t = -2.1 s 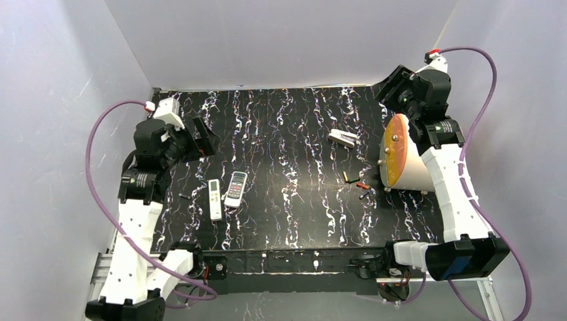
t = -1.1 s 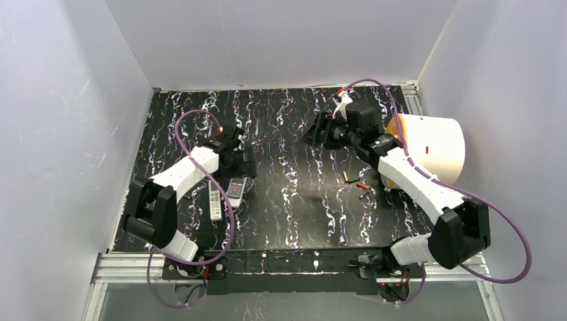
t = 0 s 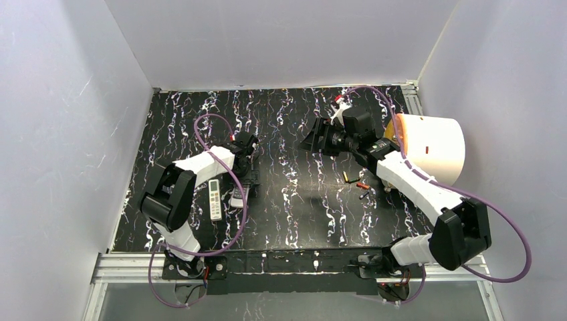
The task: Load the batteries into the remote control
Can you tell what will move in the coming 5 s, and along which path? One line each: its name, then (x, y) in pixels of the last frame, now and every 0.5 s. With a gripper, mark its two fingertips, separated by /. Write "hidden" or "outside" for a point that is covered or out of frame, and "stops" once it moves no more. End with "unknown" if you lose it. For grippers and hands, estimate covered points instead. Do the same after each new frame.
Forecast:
white remote control with grey keypad: (239, 190) (249, 187) (270, 155) (281, 133) (283, 126) (282, 125) (280, 131) (270, 152) (269, 154) (269, 145) (265, 119)
robot's left gripper: (233, 187)/(252, 186) (240, 186)/(253, 185) (268, 153)/(278, 150) (283, 129)/(288, 123) (283, 125)/(287, 119) (282, 124)/(286, 118) (266, 133)/(281, 125) (264, 146)/(275, 140) (269, 150)/(271, 148) (265, 140)/(267, 138) (257, 109)/(257, 107)
robot's right gripper: (298, 146)/(312, 149) (293, 151)/(307, 153) (289, 156)/(300, 156) (283, 148)/(290, 152) (276, 144)/(279, 149) (274, 142)/(275, 145) (277, 155)/(286, 151) (275, 173)/(285, 164) (276, 175)/(286, 165) (265, 161)/(283, 153) (269, 123)/(277, 129)

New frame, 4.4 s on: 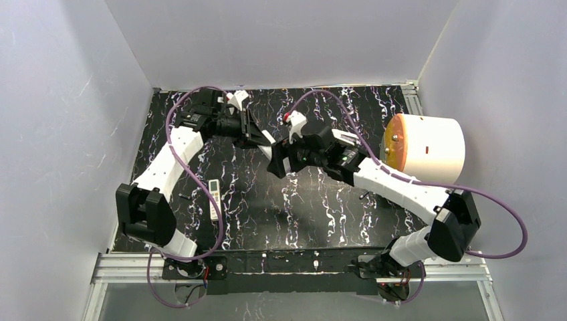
white remote control with grey keypad: (269, 149) (265, 120) stops
robot's left gripper: (268, 144)/(270, 143) (257, 111)/(258, 109) (256, 108)/(257, 106) (255, 109)/(256, 107) (255, 108)/(255, 106) (257, 109)/(258, 107) (251, 106)/(251, 104) (252, 107)/(252, 105) (252, 109)/(252, 107) stops
robot's right gripper: (267, 168)/(284, 158) (272, 124)/(281, 129) (272, 123)/(274, 127) (275, 121)/(275, 124) (275, 122)/(274, 124) (279, 124)/(279, 125) (276, 120)/(276, 126) (275, 117)/(276, 126) (277, 123)/(278, 126) (278, 125)/(279, 132) (279, 128)/(282, 132)

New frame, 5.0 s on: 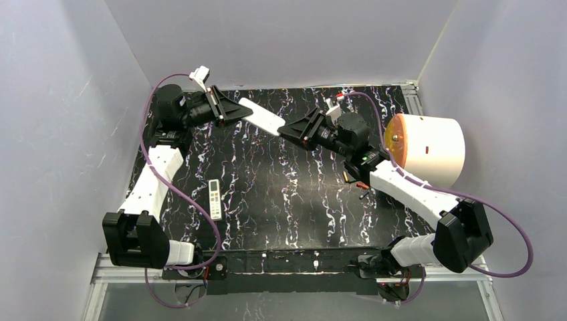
white remote control with grey keypad: (262, 117) (260, 118) (255, 127) (249, 140) (241, 150) (238, 153) (238, 153) (240, 153) (253, 149) (264, 153) (261, 153)
small white battery cover: (277, 128) (276, 128) (274, 133) (274, 144) (270, 171) (262, 184) (265, 184) (266, 187) stops
robot's left gripper: (252, 111)/(252, 110) (251, 113)/(252, 112) (248, 122)/(250, 121) (241, 136)/(243, 135) (234, 146)/(237, 145) (232, 148)/(235, 147) (232, 148)/(235, 147) (232, 149)/(235, 147) (246, 144)/(248, 143) (258, 146)/(259, 146) (258, 153)/(260, 155)
robot's right gripper: (279, 129)/(282, 133) (279, 131)/(279, 132) (277, 130)/(277, 130) (277, 142)/(277, 142) (270, 173)/(270, 173) (263, 182)/(263, 182) (268, 181)/(268, 181) (274, 180)/(278, 184) (279, 163)/(293, 161) (273, 172)/(275, 167) (272, 168)/(273, 167)

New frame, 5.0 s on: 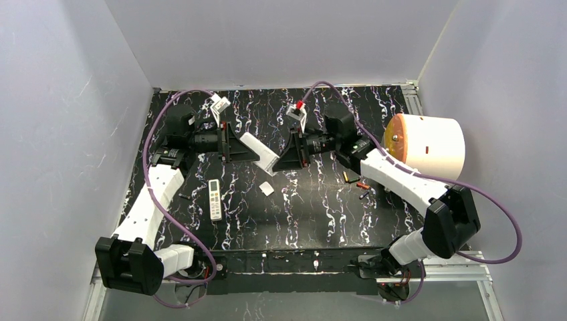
white remote control with grey keypad: (260, 153) (261, 166) (261, 170) (247, 155) (246, 153) (249, 153) (254, 152) (262, 147) (271, 141) (277, 134) (280, 131)
gold battery: (346, 176) (346, 176) (346, 176) (346, 176) (346, 176) (346, 176) (342, 169) (332, 149) (320, 127) (302, 123) (290, 126)
robot's left gripper: (259, 154)/(260, 156) (259, 164)/(261, 165) (263, 170)/(264, 171) (246, 153)/(249, 153) (250, 152)/(252, 152) (253, 152)/(255, 152) (254, 152)/(256, 152) (261, 150)/(263, 150) (270, 137)/(271, 138) (274, 125)/(275, 125) (277, 129)/(277, 128)
robot's right gripper: (272, 168)/(272, 166) (276, 178)/(276, 176) (276, 186)/(277, 177) (310, 152)/(324, 151) (337, 167)/(350, 167) (340, 175)/(348, 175) (343, 175)/(344, 175) (334, 156)/(335, 156) (316, 117)/(317, 117) (303, 110)/(303, 109) (291, 117)/(291, 117)

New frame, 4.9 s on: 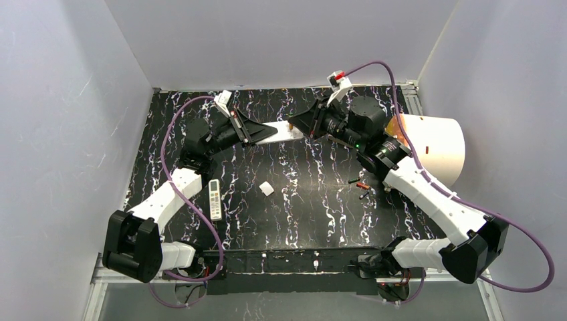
white remote control with grey keypad: (280, 131) (280, 130) (278, 129) (278, 129) (278, 129) (278, 128) (277, 126) (276, 124) (277, 122) stops
gold battery: (290, 126) (291, 127) (294, 128) (295, 129) (295, 129) (295, 128) (295, 123) (293, 120) (294, 118) stops
robot's left gripper: (277, 130)/(277, 129) (277, 128)/(277, 127) (277, 127)/(277, 126) (277, 127)/(277, 126) (277, 127)/(277, 126) (277, 127)/(277, 126) (276, 123)/(276, 121) (275, 123)/(275, 121) (275, 121)/(274, 120) stops
robot's right gripper: (290, 118)/(291, 117) (291, 118)/(292, 118) (294, 123)/(294, 122) (294, 123)/(295, 123) (294, 123)/(296, 122) (295, 122)/(296, 122) (295, 117)/(297, 117) (293, 117)/(298, 116) (294, 111)/(305, 110) (305, 112)/(321, 122) (302, 106)/(308, 121)

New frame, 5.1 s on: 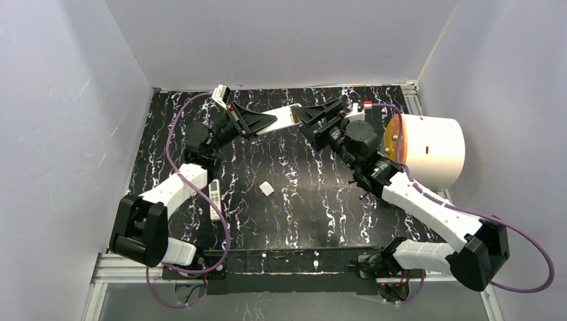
robot's right gripper: (294, 109)/(301, 125) (292, 102)/(295, 118) (301, 102)/(305, 114) (304, 115)/(309, 119) (300, 119)/(303, 121) (302, 120)/(306, 122) (301, 108)/(312, 117) (296, 106)/(300, 121) (291, 106)/(291, 120) (291, 109)/(290, 117) (290, 111)/(290, 116)

